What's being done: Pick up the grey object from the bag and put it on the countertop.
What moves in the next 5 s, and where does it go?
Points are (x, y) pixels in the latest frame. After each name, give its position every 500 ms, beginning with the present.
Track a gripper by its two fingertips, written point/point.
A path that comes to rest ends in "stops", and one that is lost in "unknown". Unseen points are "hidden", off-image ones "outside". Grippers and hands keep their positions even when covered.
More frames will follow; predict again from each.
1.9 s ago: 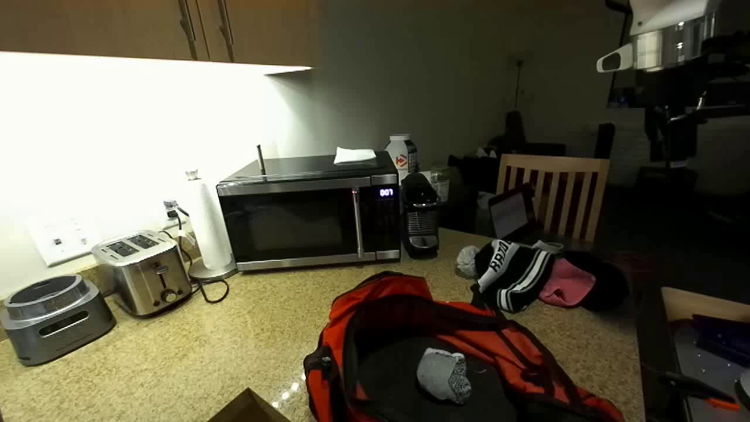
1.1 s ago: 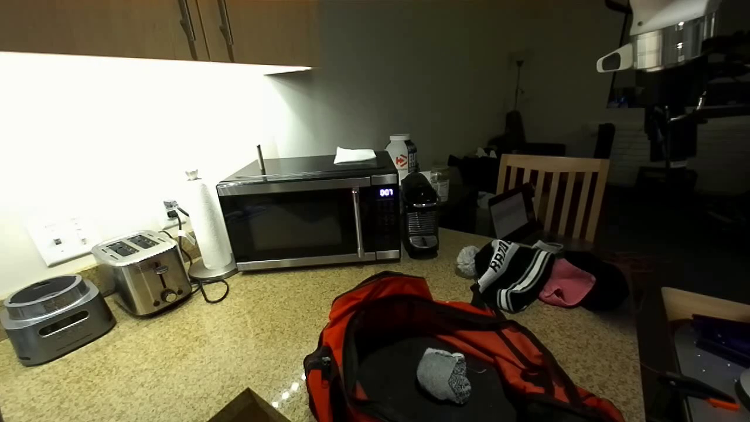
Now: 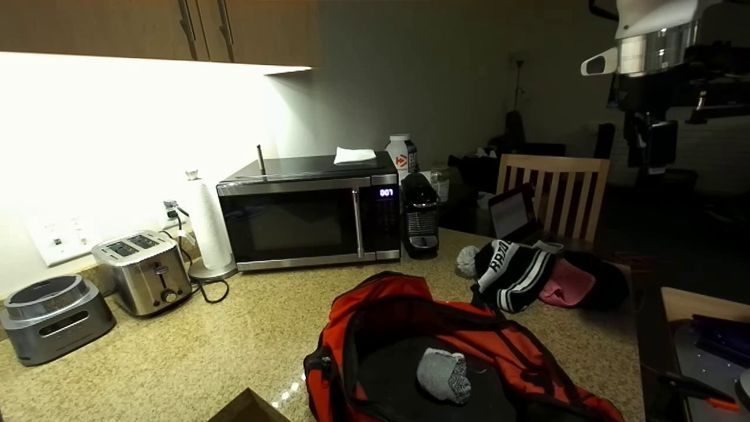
black robot gripper: (655, 192)/(639, 185) (614, 209)/(600, 200) (573, 225)/(561, 214) (532, 241)/(522, 229) (492, 252)/(485, 239) (468, 261)/(463, 247) (465, 275)/(461, 260) (472, 295)/(467, 279) (473, 319)/(468, 301) (466, 349)/(460, 330) (454, 371)/(448, 350)

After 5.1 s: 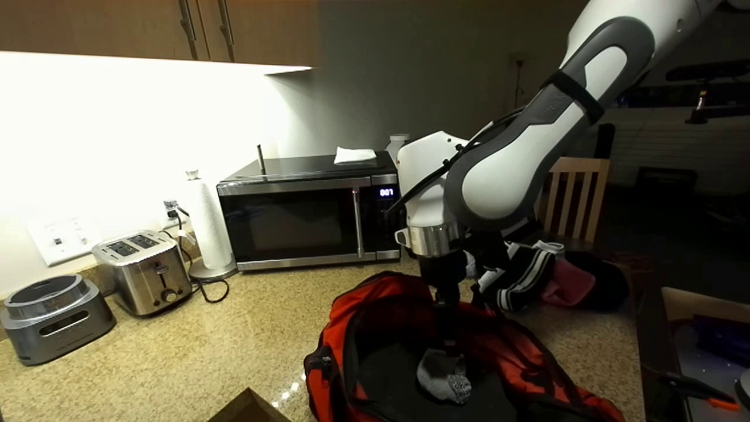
black robot gripper: (452, 374)/(446, 353) (442, 370)/(436, 351) (441, 364)/(435, 347) (441, 363)/(435, 347) (444, 370)/(438, 352) (451, 380)/(443, 360) (456, 391)/(446, 368) (455, 393)/(446, 370) (455, 394)/(446, 372) (458, 384)/(449, 364) (446, 381)/(440, 362)

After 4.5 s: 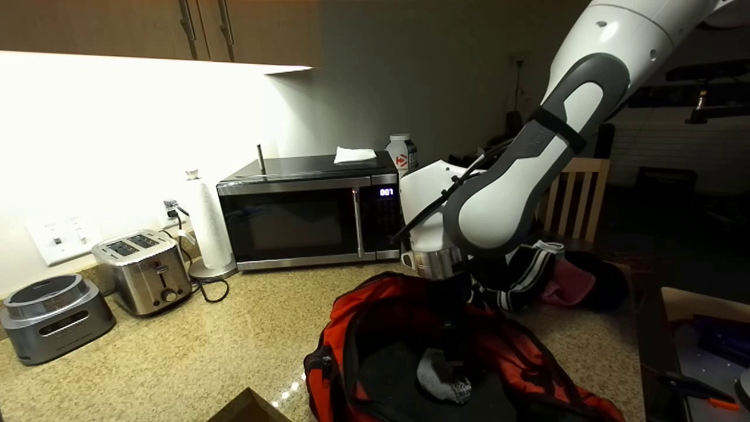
grey sock: (444, 375) (444, 375) (444, 375) (445, 375) (446, 375) (447, 367) (469, 336) (489, 285) (495, 242) (500, 222) (511, 213)
black robot gripper: (458, 383)/(449, 363) (445, 381)/(440, 361) (432, 378)/(430, 359) (429, 379)/(429, 362) (433, 382)/(434, 368) (437, 370)/(438, 361) (465, 334)/(465, 328) (489, 282)/(488, 276) (495, 239)/(494, 234) (499, 218)/(499, 214) (511, 207)/(511, 204)

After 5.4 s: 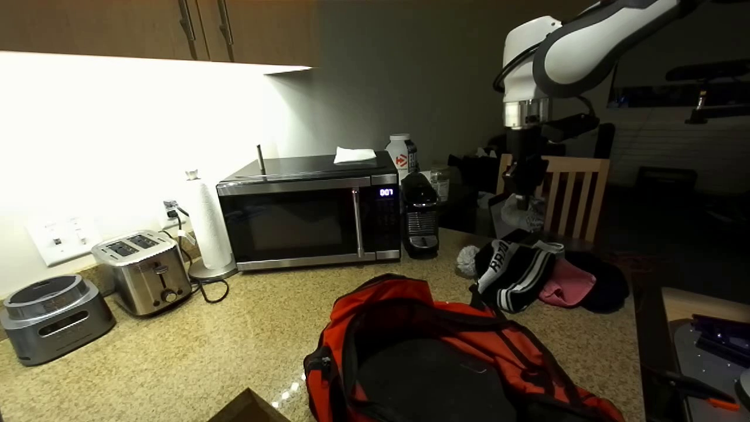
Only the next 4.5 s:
grey sock: (523, 215) (524, 219) (532, 225) (536, 247) (534, 312) stops
black robot gripper: (521, 210)/(521, 206) (522, 216)/(522, 212) (531, 221)/(531, 218) (534, 229)/(537, 225) (526, 232)/(541, 227) (510, 225)/(533, 220) (503, 220)/(530, 217) (515, 220)/(526, 212) (522, 207)/(525, 199) (529, 192)/(523, 185)

